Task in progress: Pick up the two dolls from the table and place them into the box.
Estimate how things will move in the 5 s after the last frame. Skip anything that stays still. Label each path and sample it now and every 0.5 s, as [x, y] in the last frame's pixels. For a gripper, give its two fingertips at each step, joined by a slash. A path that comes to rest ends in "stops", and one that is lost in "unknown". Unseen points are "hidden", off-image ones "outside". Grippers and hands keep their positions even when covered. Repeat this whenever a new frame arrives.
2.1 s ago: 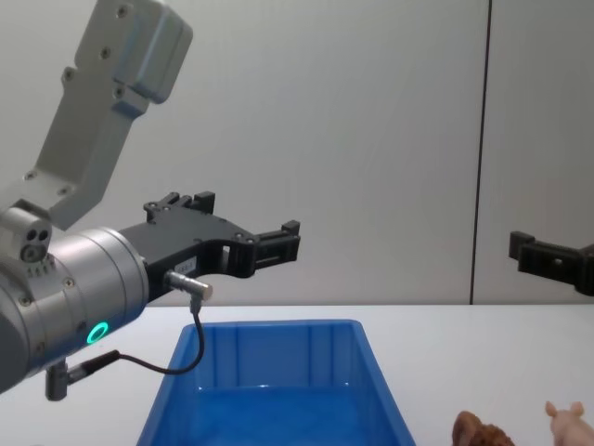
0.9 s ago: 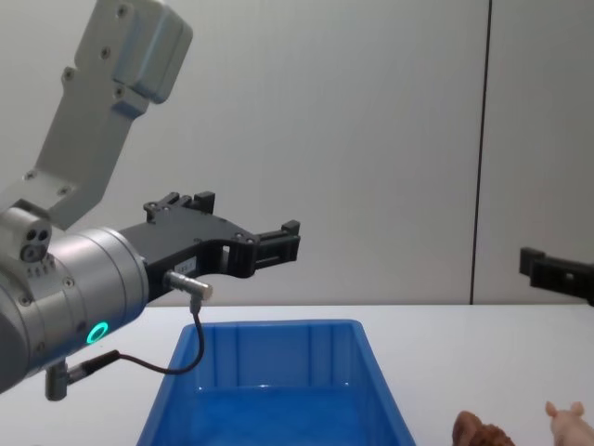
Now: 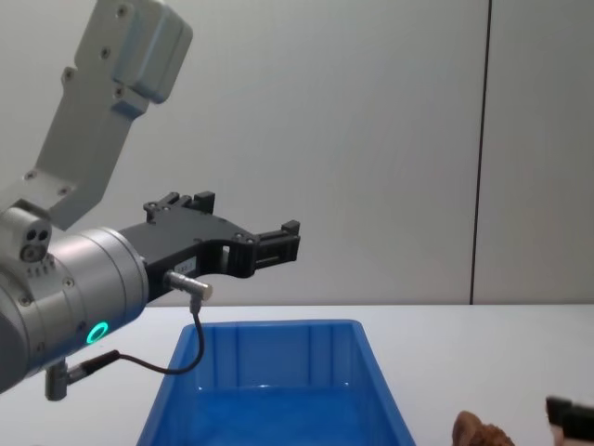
pink toy pig: [575, 431] [575, 431] [571, 423] [552, 374] [484, 283] [364, 321] [276, 393] [264, 403] [252, 412] stops
right gripper: [552, 409]/[592, 387] [551, 444]/[592, 430] outside [545, 405]/[580, 388] [471, 308]/[512, 294] [378, 306]/[419, 292] [346, 326]/[397, 308] [385, 344]/[446, 321] [424, 362]/[495, 335] [450, 393]/[511, 370] [473, 426]/[518, 410]

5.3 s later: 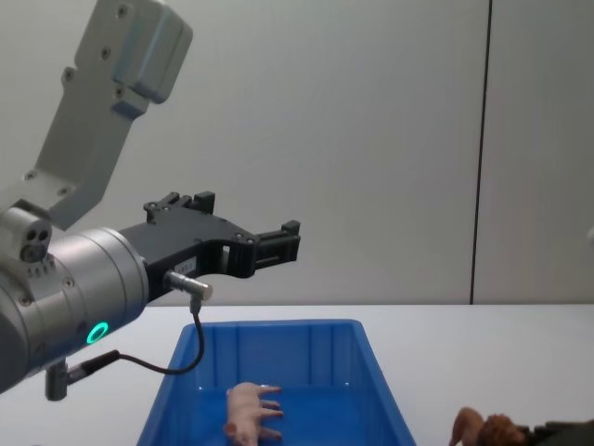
brown toy lion: [488, 433] [454, 414] [420, 396] [385, 377] [321, 412] [262, 444] stops
left gripper: [208, 202]/[293, 231] [208, 202]/[293, 231] [208, 202]/[293, 231] [208, 202]/[293, 231] [208, 202]/[293, 231] [208, 202]/[293, 232] [188, 208]/[275, 235] [103, 239]/[199, 255] [17, 319]/[115, 320] [0, 391]/[79, 387] outside
right gripper: [486, 444]/[523, 434] [434, 407]/[477, 390] [381, 368]/[432, 347] [329, 329]/[387, 303] [378, 345]/[442, 316] [429, 361]/[496, 330] [476, 379]/[544, 348] [491, 384]/[560, 353] [495, 385]/[564, 355] stops

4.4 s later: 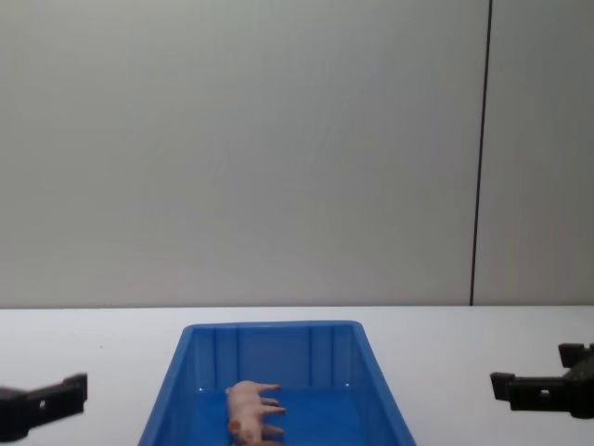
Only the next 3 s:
blue toy duck: hidden hidden hidden [27, 440] [82, 387] [190, 362] [297, 419]
left gripper: [0, 391]/[79, 387] outside outside outside outside [156, 330]/[209, 342] [241, 310]/[315, 331]

